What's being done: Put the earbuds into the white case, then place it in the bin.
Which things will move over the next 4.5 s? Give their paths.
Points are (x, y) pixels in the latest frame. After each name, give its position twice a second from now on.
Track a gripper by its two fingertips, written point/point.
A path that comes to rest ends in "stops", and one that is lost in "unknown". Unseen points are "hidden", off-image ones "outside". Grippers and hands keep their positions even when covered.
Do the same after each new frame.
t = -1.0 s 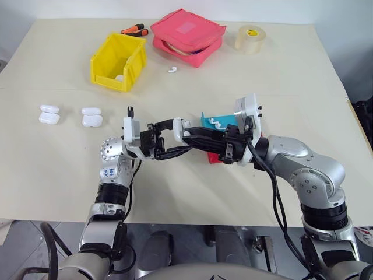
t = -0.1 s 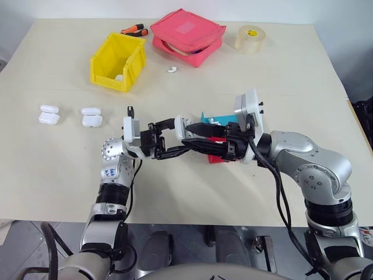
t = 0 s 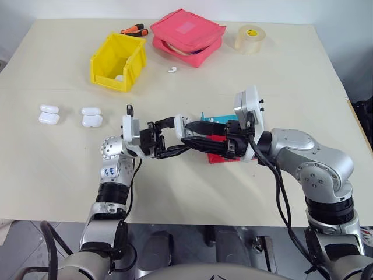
white earbud case: (182, 127) (185, 127) (187, 128) (188, 127) (188, 125) (179, 110) (153, 87) (116, 70) (109, 66) (112, 68)
left gripper: (182, 120)/(191, 146) (185, 120)/(190, 144) (187, 120)/(190, 142) (187, 117)/(191, 141) (187, 115)/(191, 138) (175, 100)/(185, 123) (146, 80)/(163, 97) (109, 66)/(128, 77) (100, 62)/(116, 65) (102, 66)/(123, 75)
right gripper: (185, 125)/(181, 139) (200, 122)/(198, 130) (214, 118)/(214, 121) (207, 119)/(207, 122) (208, 122)/(208, 125) (216, 109)/(215, 112) (236, 105)/(230, 124) (242, 102)/(233, 131) (237, 100)/(229, 129) (238, 102)/(230, 131)

